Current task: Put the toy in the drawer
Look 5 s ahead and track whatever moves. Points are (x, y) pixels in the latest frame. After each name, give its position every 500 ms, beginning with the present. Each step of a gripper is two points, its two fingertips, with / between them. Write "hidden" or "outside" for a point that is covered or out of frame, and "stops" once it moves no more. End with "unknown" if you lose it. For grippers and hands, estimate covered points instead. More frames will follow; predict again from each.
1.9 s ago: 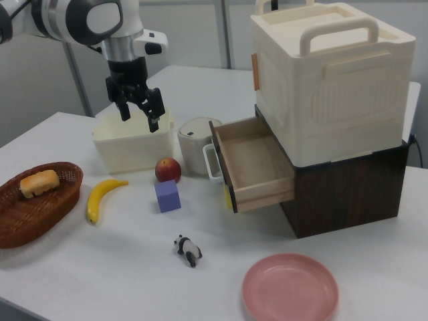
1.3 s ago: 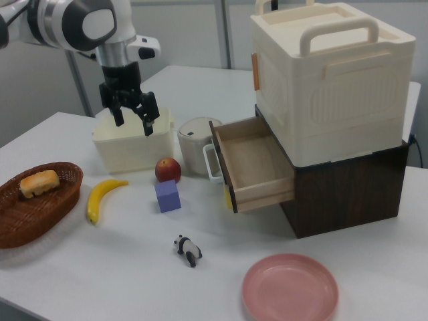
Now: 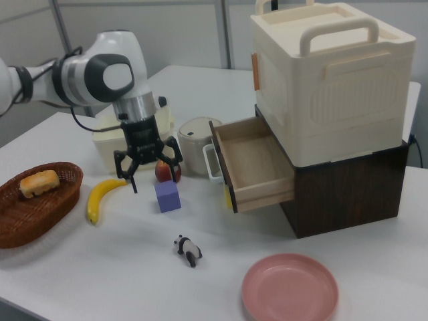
panda toy: (189, 250) (189, 250) (189, 250) (189, 250) (189, 250) (189, 250) (190, 246) (191, 242) (193, 238) (194, 213) (195, 181)
gripper: (173, 181)/(138, 192) (198, 203)/(164, 214) (202, 211)/(167, 221) (209, 225)/(175, 235) (207, 227)/(173, 237) (204, 237)/(170, 248) (202, 244)/(176, 253) (195, 247)/(183, 252) (198, 241)/(186, 245) (194, 207)/(183, 211) (181, 173)/(170, 177)

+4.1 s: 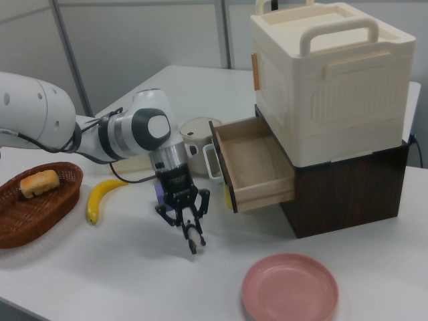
panda toy: (193, 237) (194, 206) (195, 175) (201, 152) (218, 144) (233, 143) (243, 153) (254, 163) (258, 169) (259, 171) (259, 173)
gripper: (200, 235)/(189, 239) (191, 200)/(179, 204) (183, 163)/(172, 167) (210, 152)/(198, 154) (218, 138)/(206, 140) (246, 141)/(233, 142) (260, 154)/(248, 155) (261, 159)/(246, 159) (263, 154)/(235, 155) (209, 126)/(180, 123) (157, 121)/(133, 115)

